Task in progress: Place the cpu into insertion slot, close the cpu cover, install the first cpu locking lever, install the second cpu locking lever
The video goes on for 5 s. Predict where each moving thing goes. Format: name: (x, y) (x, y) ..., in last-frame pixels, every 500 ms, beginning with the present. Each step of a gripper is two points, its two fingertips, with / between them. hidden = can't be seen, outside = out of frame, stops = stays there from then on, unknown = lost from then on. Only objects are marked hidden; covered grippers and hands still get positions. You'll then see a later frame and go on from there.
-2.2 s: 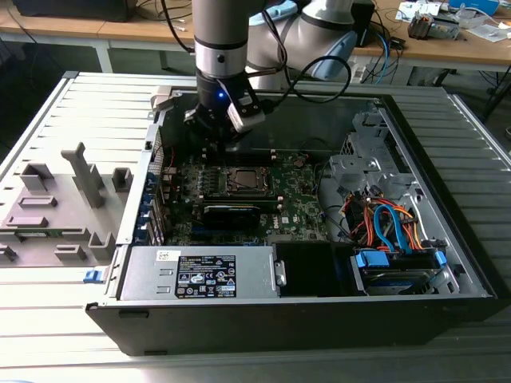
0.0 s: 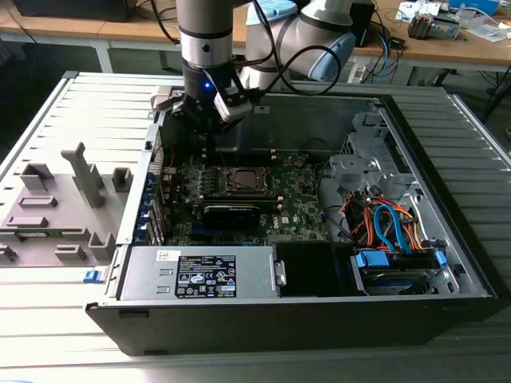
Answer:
metal cpu locking lever: (224, 160) (224, 160) (224, 160) (225, 159) (226, 159) (227, 158) (231, 158) (240, 159) stops
gripper: (211, 148)/(211, 148) (212, 147)/(211, 147) (216, 147)/(216, 147) (218, 147)/(218, 147) (221, 147)/(220, 147) (222, 147)/(222, 147) (225, 147)/(225, 147) stops

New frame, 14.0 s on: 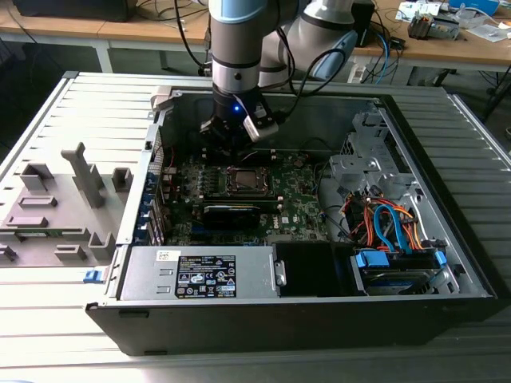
gripper: (234, 163)/(233, 163) (237, 163)/(237, 163) (238, 162)/(238, 162) (240, 163)/(240, 164) (242, 165)/(242, 165) (244, 166)/(244, 166) (246, 166)/(246, 166) (248, 167)/(248, 167) (252, 167)/(251, 167) (254, 167)/(253, 167) (257, 167)/(256, 167)

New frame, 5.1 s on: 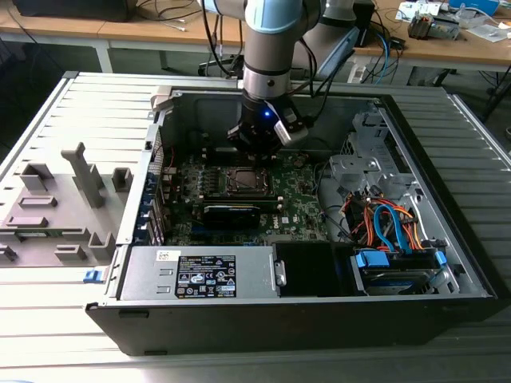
gripper: (257, 167)/(257, 167) (257, 166)/(257, 166) (257, 163)/(257, 163) (258, 168)/(257, 168) (258, 172)/(258, 172) (258, 177)/(258, 177) (259, 174)/(259, 174) (259, 174)/(259, 174) (259, 174)/(259, 174) (259, 174)/(259, 174) (260, 178)/(260, 178)

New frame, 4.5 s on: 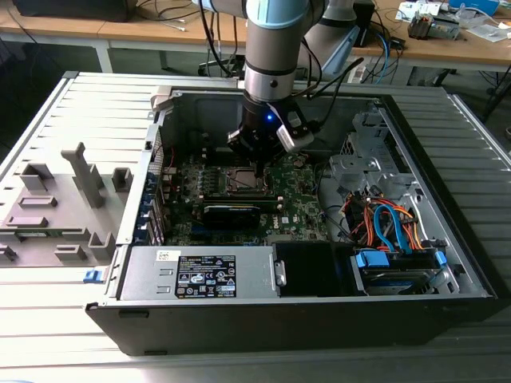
gripper: (259, 174)/(259, 174) (260, 178)/(260, 178) (261, 183)/(261, 183) (261, 180)/(260, 180) (261, 180)/(260, 180) (261, 186)/(261, 186) (259, 187)/(258, 187) (252, 186)/(251, 186) (249, 188)/(249, 188) (244, 189)/(243, 189) (237, 190)/(237, 190)

